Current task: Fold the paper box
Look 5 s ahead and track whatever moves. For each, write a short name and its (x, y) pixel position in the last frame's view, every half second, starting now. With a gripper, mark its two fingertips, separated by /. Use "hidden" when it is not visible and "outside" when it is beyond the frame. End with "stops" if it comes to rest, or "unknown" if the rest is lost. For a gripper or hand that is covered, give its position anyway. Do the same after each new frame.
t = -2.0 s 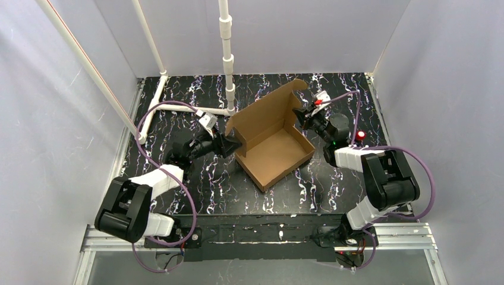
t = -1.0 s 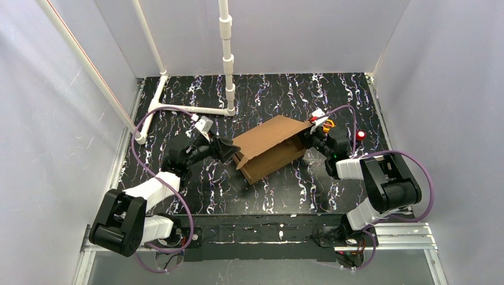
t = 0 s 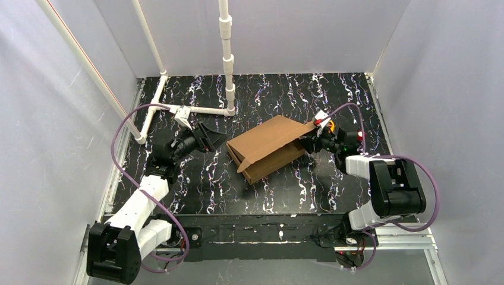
robot's left gripper: (220, 133)/(230, 136) (226, 136)/(234, 140) (237, 142)/(247, 152) (259, 153)/(266, 159) (255, 155)/(264, 161) (224, 156)/(241, 158) (229, 168)/(243, 163) stops
robot's right gripper: (298, 140)/(305, 133) (307, 147)/(313, 136) (323, 159)/(327, 146) (324, 164)/(325, 155) (325, 148)/(327, 143) (293, 141)/(294, 139) (292, 143)/(295, 140) (294, 128)/(302, 124) (293, 131)/(296, 130) stops

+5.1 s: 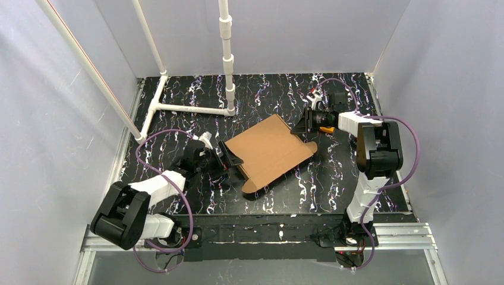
brown cardboard box: (270, 152) (271, 150) (272, 148) (272, 147) (271, 146) (271, 144) (270, 143) (269, 140) (268, 138) stops
robot's left gripper: (229, 169)/(243, 162) (232, 168)/(244, 160) (238, 163)/(247, 154) (243, 155)/(247, 147) (243, 153)/(246, 147) (241, 151)/(244, 144) (242, 156)/(245, 147) (244, 153)/(244, 141) (244, 151)/(242, 138) stops
robot's right gripper: (292, 131)/(294, 131) (296, 130)/(297, 131) (297, 130)/(297, 130) (297, 130)/(297, 130) (296, 131)/(301, 132) (303, 120)/(310, 110) (292, 140)/(291, 118) (284, 158)/(279, 133) (274, 159)/(267, 134) (268, 158)/(262, 134) (262, 150)/(259, 133)

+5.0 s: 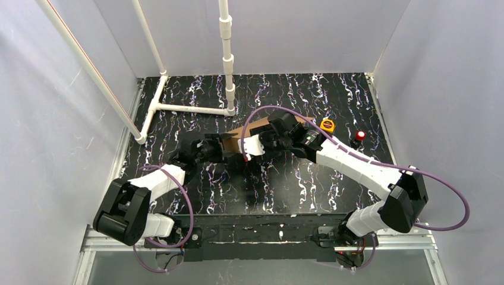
brown cardboard box: (265, 136) (265, 132) (270, 127) (275, 119) (269, 144) (264, 147) (265, 151) (267, 152) stops
robot's left gripper: (241, 149)/(239, 136) (239, 147)/(236, 126) (220, 137)/(222, 125) (219, 141)/(226, 136) (220, 143)/(228, 140) (222, 145)/(229, 140) (226, 136)/(235, 130) (224, 141)/(241, 142) (233, 175)/(246, 172) (255, 189)/(263, 189) (245, 170)/(252, 172)
robot's right gripper: (262, 149)/(259, 133) (265, 144)/(264, 126) (271, 136)/(273, 118) (278, 116)/(284, 103) (279, 126)/(283, 130) (284, 129)/(292, 134) (301, 130)/(315, 127) (293, 143)/(301, 128) (299, 187)/(294, 165) (296, 200)/(288, 183) (287, 201)/(279, 188)

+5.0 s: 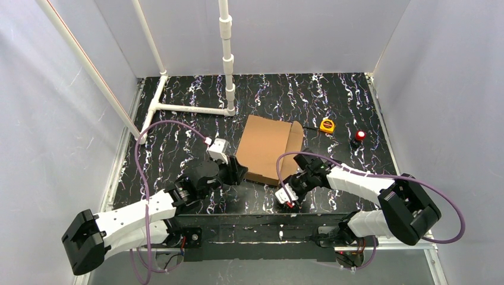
brown cardboard box: (269, 151) (268, 149) (268, 145) (268, 144) (269, 144) (268, 143) (268, 140) stops
robot's left gripper: (239, 164)/(247, 167) (235, 167)/(242, 169) (232, 168)/(248, 174) (231, 167)/(249, 170) (233, 166)/(250, 165) (230, 166)/(248, 165) (231, 158)/(248, 155) (233, 156)/(250, 154) (236, 157)/(249, 156) stops
robot's right gripper: (286, 202)/(279, 191) (286, 194)/(284, 191) (291, 185)/(291, 183) (295, 183)/(294, 173) (295, 193)/(291, 177) (292, 183)/(291, 177) (291, 177)/(291, 174) (291, 172)/(291, 169) (290, 169)/(290, 168) stops

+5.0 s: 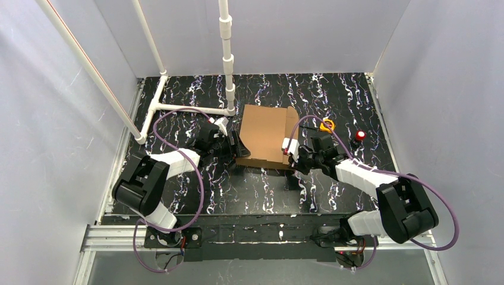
brown cardboard box: (268, 137) (268, 137) (268, 137) (269, 136) (269, 136) (268, 137) (266, 145) (255, 168) (250, 173) (249, 174) (256, 168)
robot's left gripper: (238, 155)/(250, 154) (238, 154)/(249, 153) (240, 153)/(250, 152) (236, 154)/(248, 152) (230, 153)/(232, 152) (230, 173)/(232, 172) (225, 169)/(229, 168) (212, 152)/(227, 152) (211, 167)/(211, 167) (210, 194)/(210, 194) (222, 167)/(222, 167)
robot's right gripper: (288, 166)/(288, 166) (287, 164)/(287, 164) (282, 163)/(283, 161) (293, 150)/(296, 140) (291, 101)/(291, 101) (282, 98)/(282, 98) (280, 121)/(280, 121) (275, 145)/(275, 145) (294, 131)/(295, 131) (281, 142)/(281, 142) (287, 148)/(287, 148)

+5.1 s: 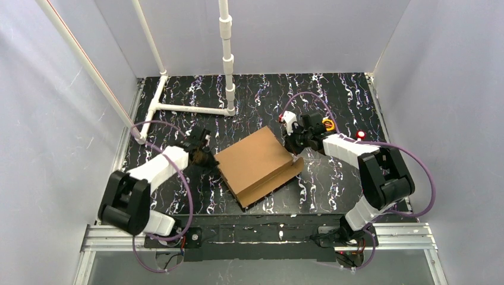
brown cardboard box: (258, 167) (262, 159) (263, 156) (263, 156) (263, 156) (263, 156) (263, 155) (266, 150) stops
robot's left gripper: (220, 173)/(220, 173) (233, 142)/(233, 142) (215, 133)/(226, 131) (216, 162)/(228, 160) (243, 170)/(248, 168) (252, 161)/(258, 157) (248, 166)/(256, 159) (250, 162)/(257, 156) (241, 151)/(253, 148) (255, 177)/(265, 190) (266, 181)/(275, 204)
robot's right gripper: (284, 149)/(284, 149) (298, 161)/(298, 161) (301, 161)/(303, 158) (293, 135)/(302, 122) (292, 136)/(300, 131) (290, 135)/(297, 132) (291, 136)/(297, 133) (291, 139)/(297, 137) (296, 143)/(304, 138) (301, 157)/(305, 139) (303, 164)/(305, 145)

